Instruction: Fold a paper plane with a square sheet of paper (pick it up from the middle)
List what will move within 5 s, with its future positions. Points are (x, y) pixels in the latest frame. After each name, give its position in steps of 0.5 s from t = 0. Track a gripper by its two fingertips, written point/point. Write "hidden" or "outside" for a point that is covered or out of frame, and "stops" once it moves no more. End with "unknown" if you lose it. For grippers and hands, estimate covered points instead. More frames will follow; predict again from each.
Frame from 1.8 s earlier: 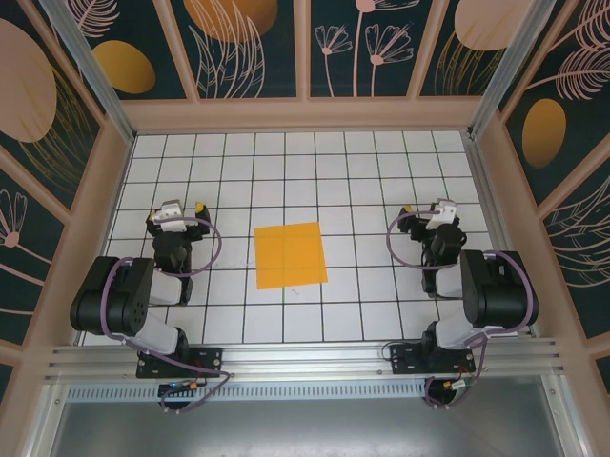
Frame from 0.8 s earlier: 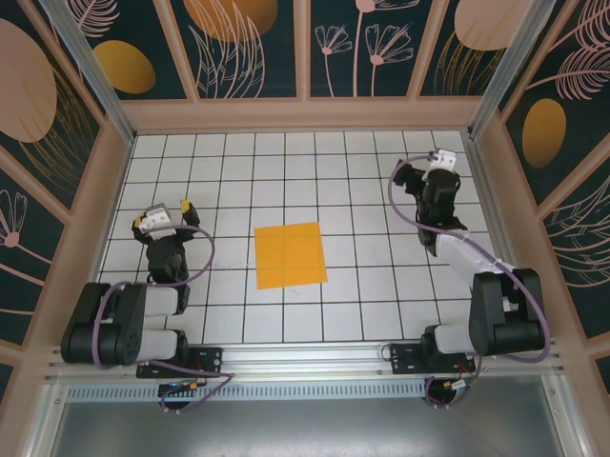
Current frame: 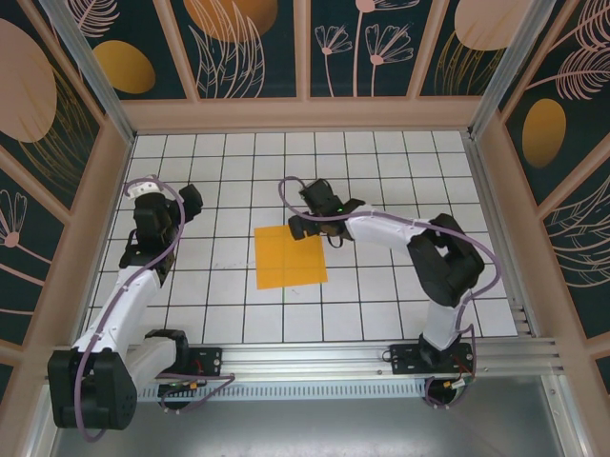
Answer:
orange paper sheet: (290, 255) (291, 255) (312, 245) (325, 239) (325, 239) (325, 239) (321, 236) (307, 229) (309, 233) (311, 237) (310, 242)
robot's left gripper: (156, 205)/(187, 189) (163, 210)/(194, 195) (164, 209)/(195, 195) (163, 207)/(194, 193) (166, 211)/(197, 196) (167, 212)/(197, 198) (168, 213)/(198, 199) (195, 218)/(215, 206) (230, 223)/(242, 215) (284, 222)/(288, 220) (293, 224)/(293, 224)
robot's right gripper: (299, 225)/(328, 215) (294, 243)/(321, 230) (323, 230)/(348, 218) (305, 216)/(337, 211) (311, 237)/(341, 232) (312, 238)/(341, 233) (318, 236)/(339, 232) (301, 223)/(308, 224) (303, 220)/(308, 223) (313, 226)/(318, 229) (309, 237)/(314, 240)

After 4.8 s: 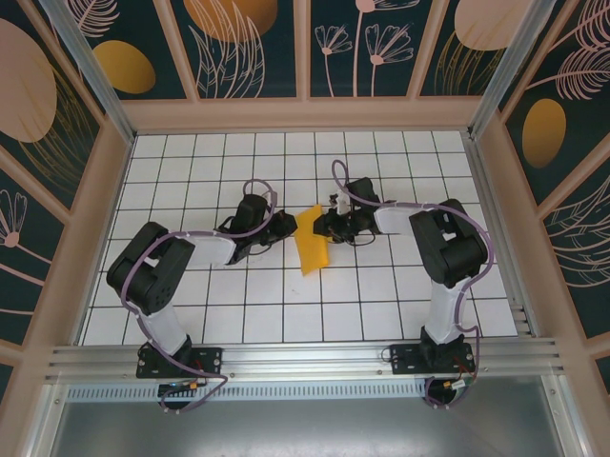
robot's left gripper: (296, 223)/(296, 223) (293, 230)/(293, 230) (296, 234)/(296, 234) (297, 233)/(297, 233) (297, 232)/(297, 232) (292, 217)/(299, 214) (298, 225)/(301, 224) (306, 229)/(307, 229) stops
robot's right gripper: (312, 233)/(317, 235) (308, 239)/(313, 241) (310, 241)/(316, 244) (311, 236)/(326, 240) (309, 245)/(322, 245) (317, 242)/(325, 245) (319, 240)/(327, 243) (322, 239)/(329, 242) (321, 238)/(329, 242) (317, 230)/(334, 233) (321, 236)/(337, 237)

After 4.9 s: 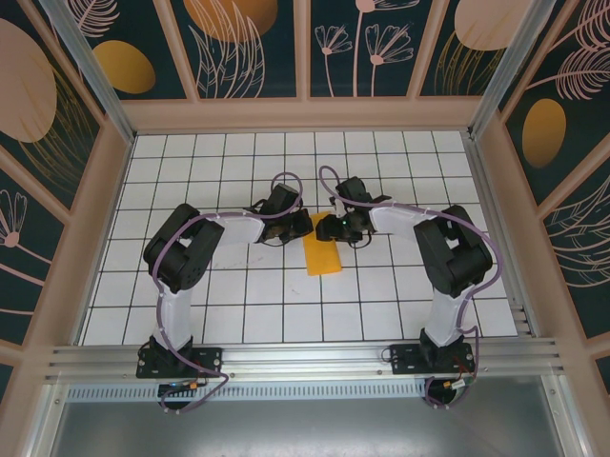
robot's left gripper: (310, 228)/(310, 228) (310, 228)/(310, 228) (304, 215)/(309, 213) (292, 222)/(298, 219) (287, 220)/(294, 217) (287, 221)/(294, 218) (290, 223)/(296, 220) (295, 225)/(301, 223) (302, 225)/(307, 222) (309, 226)/(313, 224) (310, 229)/(314, 228)

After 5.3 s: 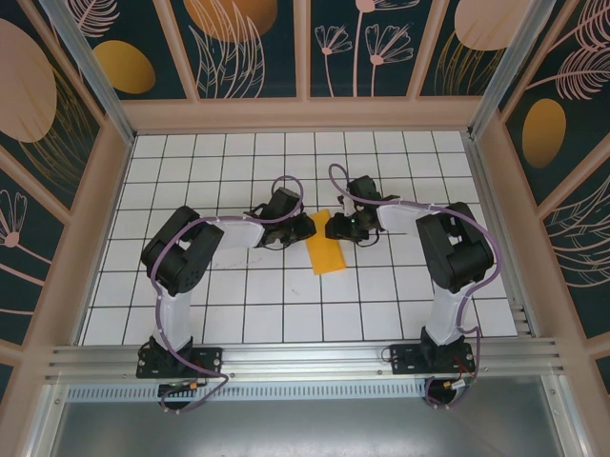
robot's right gripper: (328, 237)/(339, 238) (327, 233)/(341, 235) (325, 227)/(330, 228) (325, 238)/(328, 239) (329, 240)/(332, 241) (337, 253)/(339, 253) (341, 260)/(343, 260) (343, 261)/(346, 262) (342, 255)/(345, 256) (325, 219)/(328, 220) (328, 221)/(330, 222)

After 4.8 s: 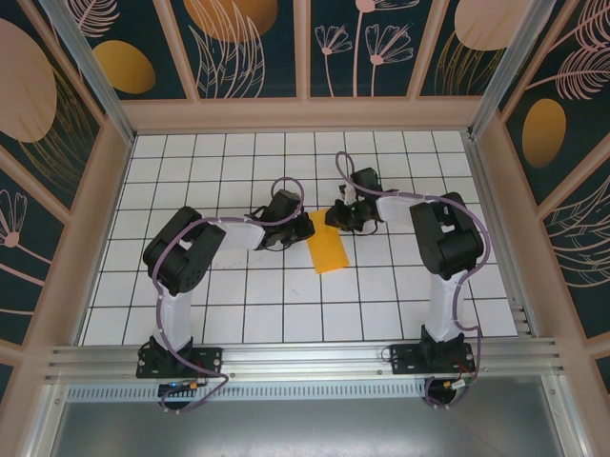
robot's left gripper: (309, 231)/(310, 231) (309, 231)/(310, 231) (309, 231)/(310, 231) (309, 231)/(310, 231) (309, 231)/(310, 231) (309, 231)/(310, 231) (309, 231)/(310, 231) (310, 230)/(310, 230) (310, 231)/(311, 230) (301, 242)/(304, 241) (308, 242)/(310, 241)
robot's right gripper: (326, 223)/(329, 224) (326, 214)/(328, 215) (325, 211)/(327, 212) (324, 204)/(326, 205) (323, 200)/(326, 201) (328, 228)/(330, 229) (334, 238)/(336, 238) (336, 246)/(338, 247) (327, 254)/(329, 255) (328, 241)/(329, 242) (326, 225)/(328, 226)

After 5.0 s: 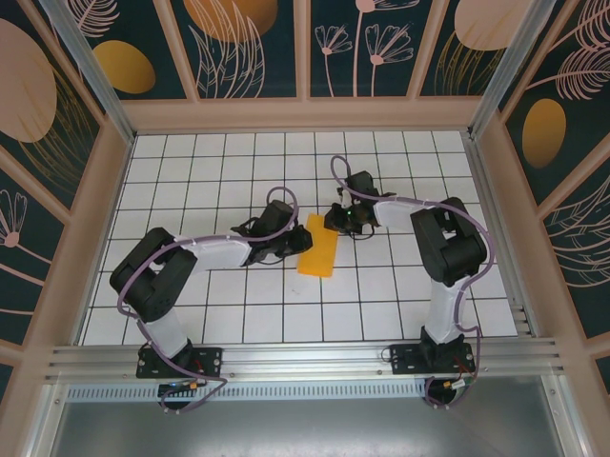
robot's left gripper: (308, 242)/(310, 242) (327, 259)/(329, 259) (332, 267)/(332, 267) (336, 261)/(336, 261) (335, 264)/(336, 264) (335, 264)/(335, 264) (334, 265)/(335, 264) (332, 265)/(332, 265) stops
robot's right gripper: (326, 225)/(329, 226) (340, 236)/(342, 237) (340, 245)/(340, 245) (338, 251)/(338, 251) (339, 251)/(339, 251) (341, 255)/(341, 255) (338, 256)/(338, 256) (336, 253)/(336, 253) (346, 235)/(346, 235) (355, 223)/(355, 223) (337, 230)/(337, 230)

